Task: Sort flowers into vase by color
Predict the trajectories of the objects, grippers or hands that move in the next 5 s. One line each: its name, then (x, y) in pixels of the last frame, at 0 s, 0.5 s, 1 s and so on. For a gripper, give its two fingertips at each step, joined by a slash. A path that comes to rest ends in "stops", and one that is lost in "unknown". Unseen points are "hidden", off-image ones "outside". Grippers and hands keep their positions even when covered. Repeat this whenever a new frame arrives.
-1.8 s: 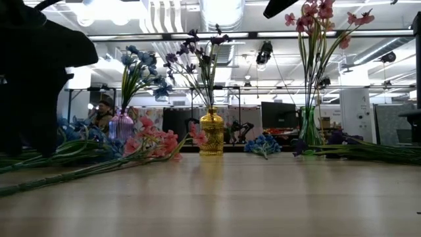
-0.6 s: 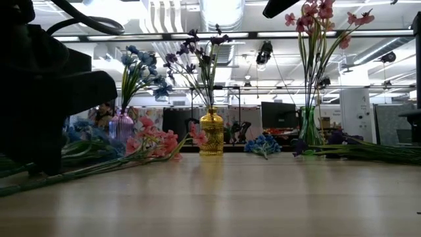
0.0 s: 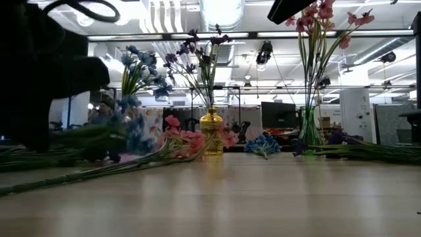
blue flower bunch: (100, 134) (118, 84) hidden hidden hidden hidden (153, 6) (173, 7) (184, 9) (184, 9) (200, 9)
robot's left gripper: (37, 146)/(37, 146) (63, 65)/(63, 65) outside outside outside outside outside outside outside outside outside
robot's right gripper: (273, 28)/(269, 25) (280, 40)/(275, 35) (255, 61)/(254, 58) (223, 10)/(226, 16) outside/(274, 1) outside outside outside outside outside outside

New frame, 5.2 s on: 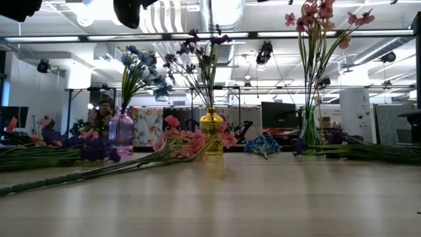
blue flower bunch: (210, 9) (225, 14) (239, 18) (238, 17) (239, 18) (220, 14) (197, 10) (159, 8) (118, 15) (112, 29) (109, 38)
robot's left gripper: outside outside outside outside outside outside outside outside (120, 7)/(120, 7) (111, 30)/(111, 30) (108, 41)/(108, 41)
robot's right gripper: outside (225, 4)/(225, 5) (223, 6)/(223, 7) (221, 5)/(222, 6) (220, 1)/(223, 8) outside/(226, 8) outside outside/(237, 2) stops

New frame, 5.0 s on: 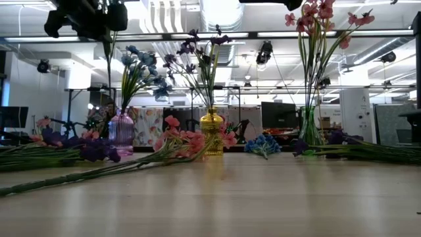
blue flower bunch: (109, 38) (118, 46) (125, 51) (127, 54) (128, 58) (131, 65) (132, 70) (132, 73) (132, 74) (130, 76) (128, 77)
robot's left gripper: (108, 41)/(108, 41) (123, 45)/(123, 45) (126, 46)/(126, 46) (126, 47)/(126, 47) (126, 53)/(126, 53) (129, 58)/(129, 58) (132, 65)/(132, 65) (131, 64)/(131, 64) (128, 65)/(133, 65) (122, 68)/(132, 68) (114, 66)/(127, 68)

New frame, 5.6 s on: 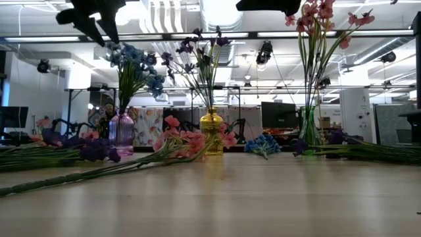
dark purple flower bunch: (360, 149) (360, 149) (360, 149) (360, 149) (359, 149) (354, 149) (342, 123) (270, 9) (230, 16) (224, 25) (222, 32)
robot's left gripper: (104, 46)/(117, 44) (103, 31)/(113, 25) (96, 15)/(100, 4) (94, 9)/outside outside outside outside (80, 31)/(61, 13) (111, 44)/(107, 35) (114, 41)/(114, 30) (118, 39)/(119, 27)
robot's right gripper: outside/(235, 12) (257, 34)/(266, 58) (355, 89)/(376, 100) (407, 120)/outside (388, 164)/(409, 159) (399, 174)/(400, 174) (389, 134)/(389, 134) (244, 6)/(244, 6) (231, 9)/(231, 9) (220, 12)/(220, 13) (221, 17)/(221, 17)

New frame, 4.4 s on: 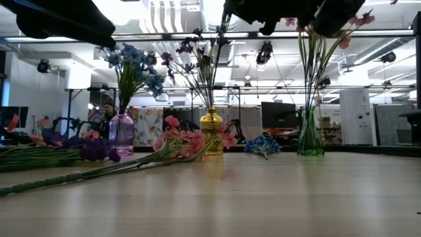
dark purple flower bunch: (225, 24) (222, 29) (222, 44) (221, 51) (220, 53) (220, 54) (218, 61) (217, 62) stops
robot's left gripper: (113, 43)/(112, 32) (117, 39)/(118, 28) (120, 37)/(122, 24) (121, 35)/(124, 22) (121, 35)/(124, 22) (121, 35)/(124, 22) (121, 36)/(125, 22) (121, 36)/(124, 23) (121, 36)/(124, 23) (107, 46)/(106, 25) (29, 73)/(27, 57)
robot's right gripper: (224, 8)/(224, 8) (221, 15)/(221, 15) (221, 36)/(221, 36) (221, 38)/(221, 38) (219, 42)/(219, 42) (219, 42)/(220, 42) (212, 50)/(218, 53) (206, 58)/(218, 62) (205, 57)/(221, 60) (206, 55)/(224, 57) (203, 46)/(222, 50)

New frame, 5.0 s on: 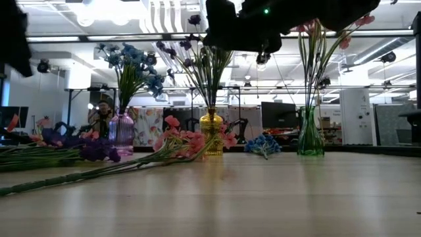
pink flower bunch: (150, 157) (150, 157) (150, 157) (150, 157) (156, 157) (172, 157) (182, 155) (182, 139) (184, 138) (170, 157) (170, 157)
robot's left gripper: (29, 73)/(27, 57) outside (8, 114)/(20, 107) (77, 105)/(94, 88) (98, 148)/(119, 143) (114, 173)/(131, 175) (118, 172)/(118, 172) (114, 119)/(114, 119) (99, 42)/(99, 42) (121, 67)/(122, 64) (117, 154)/(125, 163)
robot's right gripper: (203, 46)/(222, 50) (203, 48)/(222, 51) (203, 61)/(220, 66) (225, 89)/(237, 102) (240, 87)/(248, 103) (239, 87)/(248, 103) (248, 95)/(255, 108) (287, 74)/(287, 92) (341, 31)/(329, 61) (354, 34)/(340, 65) (357, 46)/(343, 73)

